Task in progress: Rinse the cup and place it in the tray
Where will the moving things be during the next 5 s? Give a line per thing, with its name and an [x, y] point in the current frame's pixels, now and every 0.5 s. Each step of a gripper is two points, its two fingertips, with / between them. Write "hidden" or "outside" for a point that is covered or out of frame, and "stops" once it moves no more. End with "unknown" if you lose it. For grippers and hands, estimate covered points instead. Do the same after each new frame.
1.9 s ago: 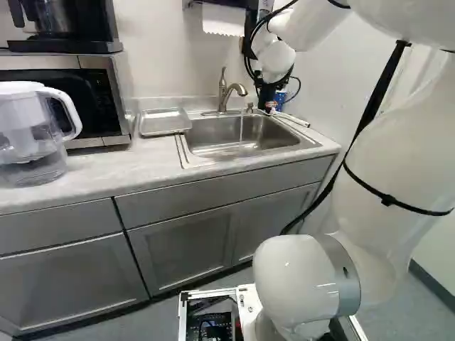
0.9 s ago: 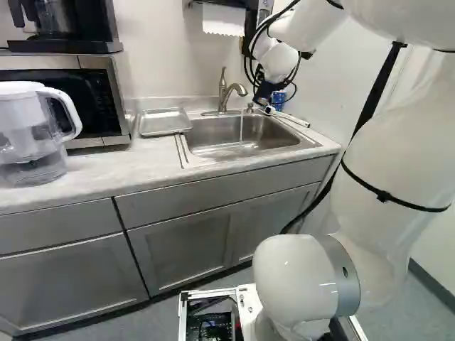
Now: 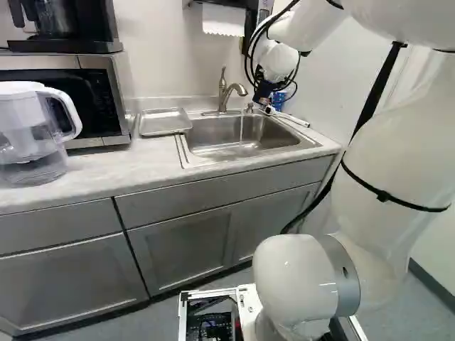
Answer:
robot gripper: [262, 83]/[277, 87] [261, 84]/[277, 88] [261, 86]/[277, 88] [260, 88]/[277, 91] [258, 94]/[275, 96] [254, 98]/[271, 100] [248, 100]/[265, 102] [242, 103]/[259, 104] [234, 104]/[251, 105] stops

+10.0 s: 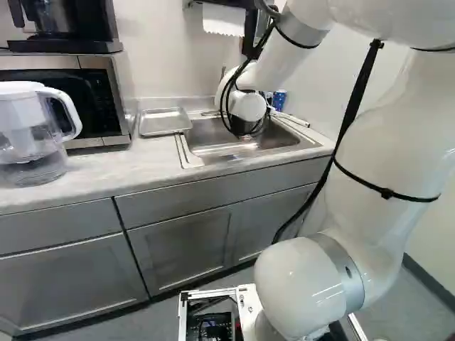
robot gripper: [230, 105]/[247, 106] [226, 106]/[243, 106] [220, 102]/[237, 103] [218, 98]/[235, 98] [213, 93]/[230, 94] [206, 91]/[223, 92] [203, 91]/[220, 92] [203, 90]/[220, 93] [203, 89]/[219, 95] [205, 86]/[217, 97] [208, 85]/[215, 99]

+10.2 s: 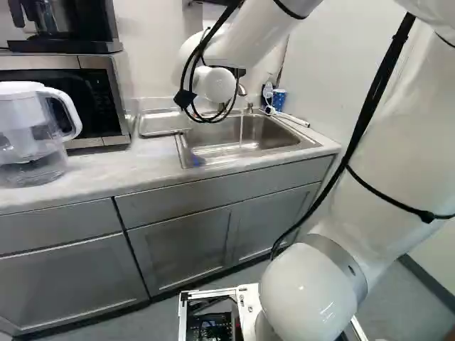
robot gripper: [203, 88]/[219, 95] [203, 90]/[220, 93] [203, 92]/[220, 91] [202, 92]/[219, 90] [194, 91]/[211, 89] [181, 92]/[198, 91] [172, 97]/[189, 96] [169, 103]/[186, 102] stops

